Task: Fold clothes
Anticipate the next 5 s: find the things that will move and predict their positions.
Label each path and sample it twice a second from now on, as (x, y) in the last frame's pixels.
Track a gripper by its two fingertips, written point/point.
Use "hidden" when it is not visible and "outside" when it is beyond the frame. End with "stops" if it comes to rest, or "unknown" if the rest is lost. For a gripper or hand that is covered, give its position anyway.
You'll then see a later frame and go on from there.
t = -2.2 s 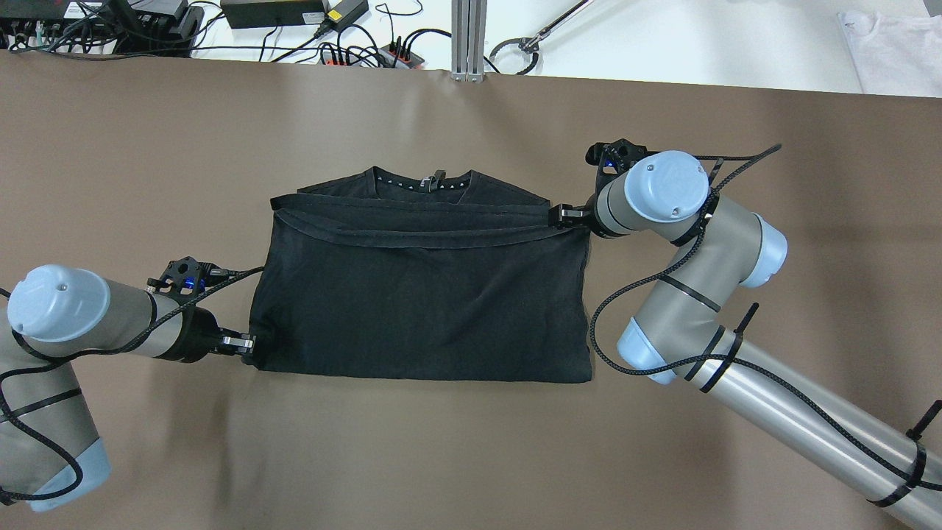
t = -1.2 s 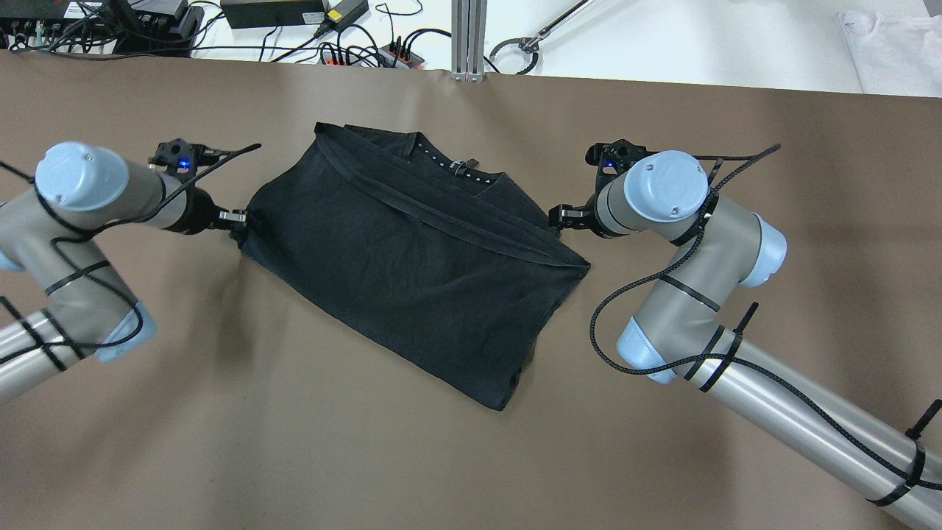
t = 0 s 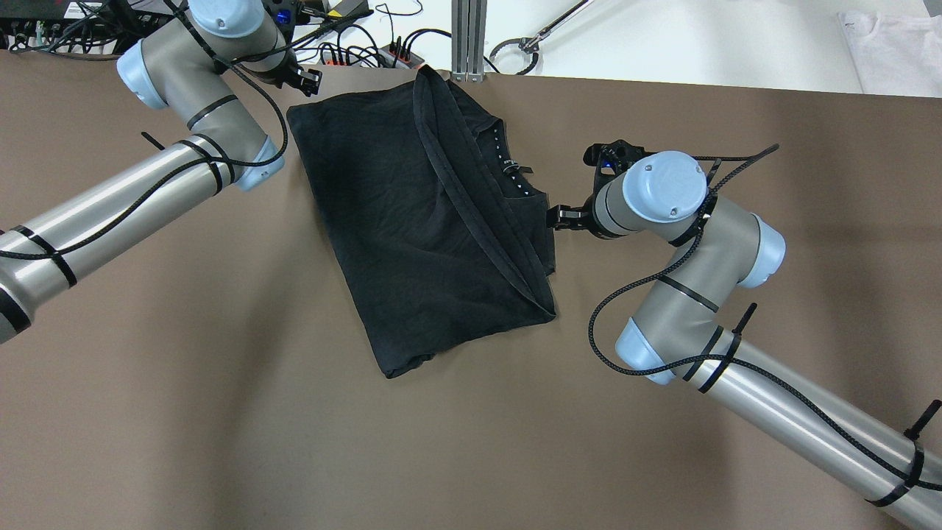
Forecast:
black T-shirt: (419, 218) (419, 218) (419, 218) (419, 218) (421, 221) (424, 225) (430, 235) (444, 262) (442, 278) stops
robot's left gripper: (282, 83)/(307, 90) (242, 90)/(286, 104) (235, 97)/(279, 112) (231, 101)/(275, 116) (230, 102)/(275, 116) (230, 102)/(274, 116) (228, 104)/(273, 118) (231, 107)/(275, 121) (230, 110)/(274, 124) (230, 113)/(275, 126) (238, 122)/(282, 136)
robot's right gripper: (558, 224)/(606, 227) (546, 237)/(592, 247) (526, 251)/(564, 271) (529, 258)/(559, 275) (534, 261)/(545, 267) (537, 261)/(539, 262) (550, 313)/(551, 313) (528, 360)/(529, 361) (527, 371)/(529, 372) (531, 366)/(562, 377) (504, 358)/(557, 373)

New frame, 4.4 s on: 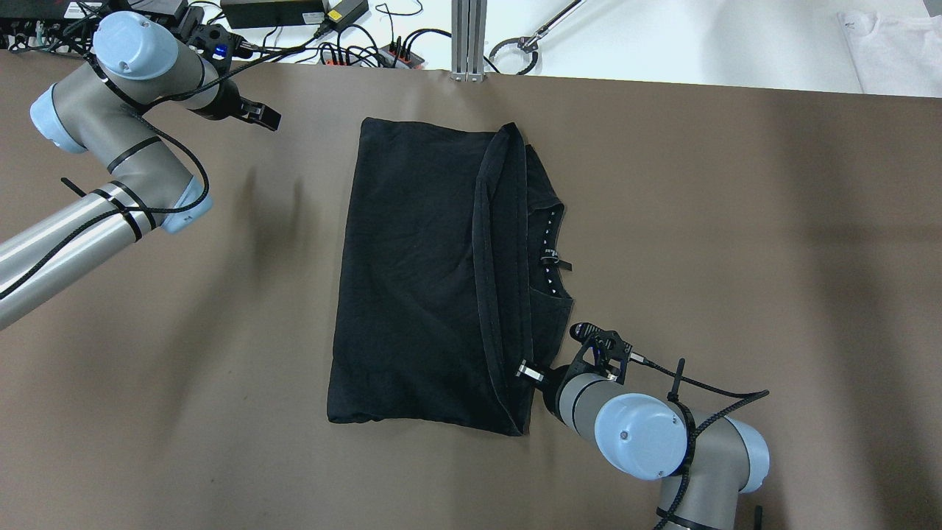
black T-shirt: (442, 278) (442, 278) (442, 278) (442, 278) (442, 278) (442, 278) (442, 278) (447, 282) (452, 285) (457, 288) (464, 294)
robot's right gripper: (531, 368)/(556, 378) (510, 359)/(563, 373) (492, 371)/(543, 378) (478, 377)/(523, 367) (478, 381)/(507, 373) (486, 381)/(509, 373) (488, 380)/(507, 374) (494, 380)/(503, 377) (499, 378)/(500, 378) (549, 388)/(549, 388) (566, 408)/(575, 406)

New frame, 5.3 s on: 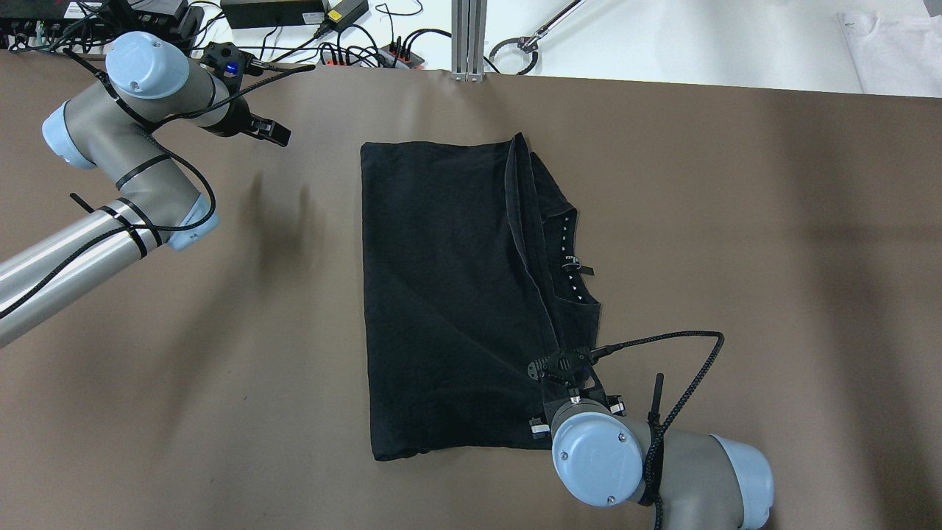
robot's left gripper: (241, 127)/(285, 141) (242, 127)/(285, 141) (242, 127)/(285, 141) (241, 127)/(285, 141) (242, 127)/(286, 140) (247, 128)/(291, 140) (238, 180)/(284, 182) (295, 269)/(340, 261) (338, 294)/(373, 287) (353, 306)/(371, 303) (364, 310)/(381, 307)
robot's right gripper: (549, 402)/(580, 394) (525, 326)/(577, 315) (505, 253)/(553, 244) (512, 241)/(557, 231) (532, 227)/(578, 216) (545, 213)/(591, 204) (513, 191)/(563, 193) (486, 173)/(532, 193) (490, 181)/(535, 202) (494, 185)/(539, 206) (498, 188)/(543, 208)

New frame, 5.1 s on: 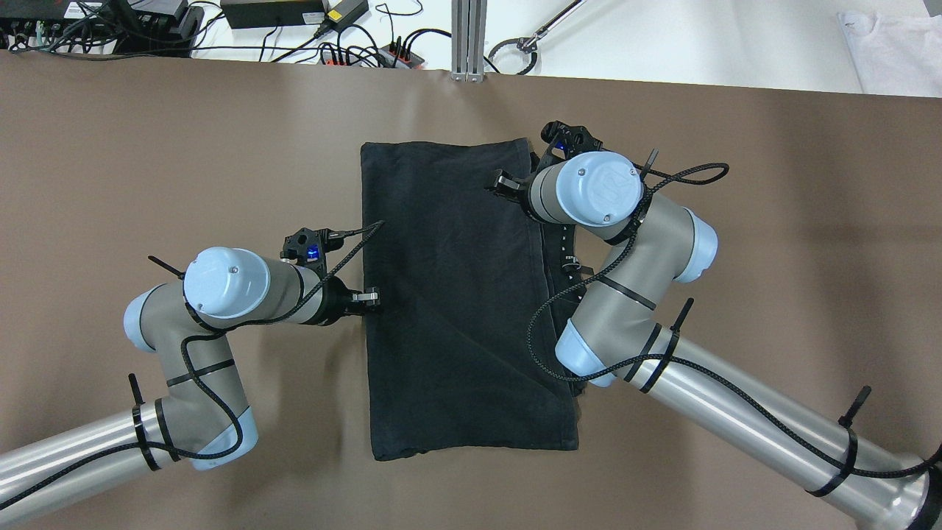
black T-shirt: (473, 299) (472, 299) (457, 297) (443, 295) (434, 294) stops
robot's left gripper: (367, 310)/(381, 307) (376, 312)/(376, 312) (349, 289)/(349, 289) (329, 278)/(337, 278) (293, 283)/(331, 279) (270, 352)/(312, 335) (280, 417)/(318, 394) (297, 428)/(334, 402) (303, 423)/(335, 401) (319, 414)/(328, 408) (320, 411)/(322, 410)
robot's right gripper: (499, 189)/(543, 209) (497, 191)/(542, 211) (498, 193)/(543, 212) (498, 194)/(543, 214) (468, 228)/(512, 249) (424, 283)/(466, 311) (447, 303)/(488, 332) (456, 305)/(498, 335) stops

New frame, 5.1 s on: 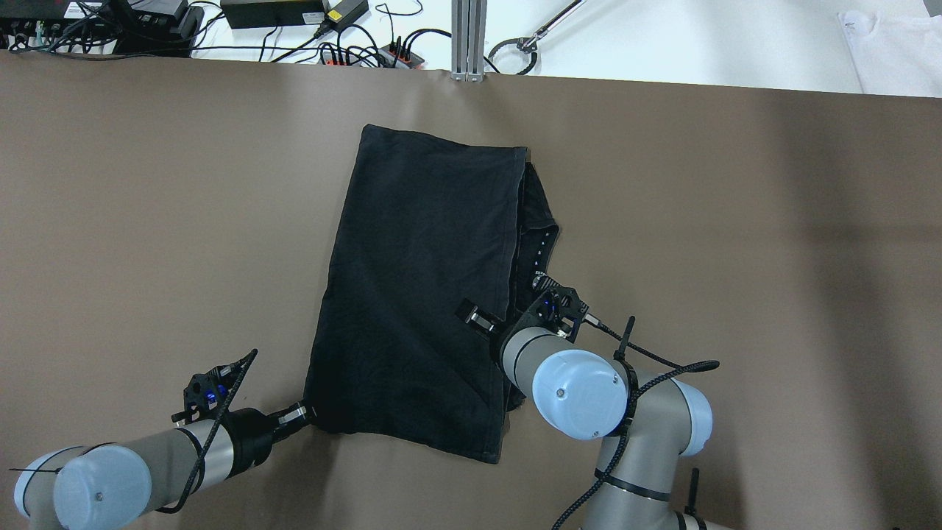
robot's right gripper: (469, 311)/(510, 340) (504, 356)/(542, 386) (499, 388)/(535, 419) (491, 398)/(511, 417) (491, 397)/(510, 415) (492, 395)/(512, 414) (492, 393)/(512, 412) (492, 394)/(511, 412) (485, 394)/(499, 407) (487, 395)/(496, 403) (491, 395)/(492, 396)

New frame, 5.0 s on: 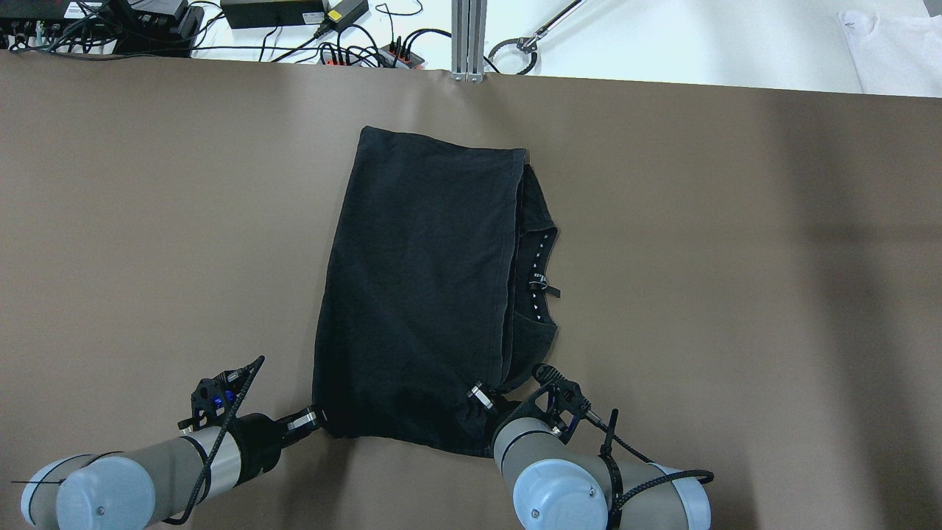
black T-shirt: (433, 294) (434, 320) (433, 349) (438, 320) (441, 278) (440, 271) (440, 265) (439, 250) stops
robot's left gripper: (331, 414)/(333, 413) (312, 454)/(314, 453) (294, 381)/(296, 380) (303, 272)/(305, 271) (318, 214)/(320, 214) (346, 185)/(349, 185) (354, 162)/(356, 162) (344, 157)/(368, 153) (324, 151)/(375, 143) (290, 155)/(343, 147) (118, 147)/(175, 153)
robot's right gripper: (491, 395)/(492, 396) (505, 430)/(506, 431) (521, 415)/(523, 417) (534, 325)/(536, 327) (526, 254)/(527, 255) (515, 221)/(517, 222) (512, 207)/(514, 208) (501, 195)/(518, 203) (478, 191)/(522, 215) (489, 182)/(534, 201) (597, 189)/(649, 184)

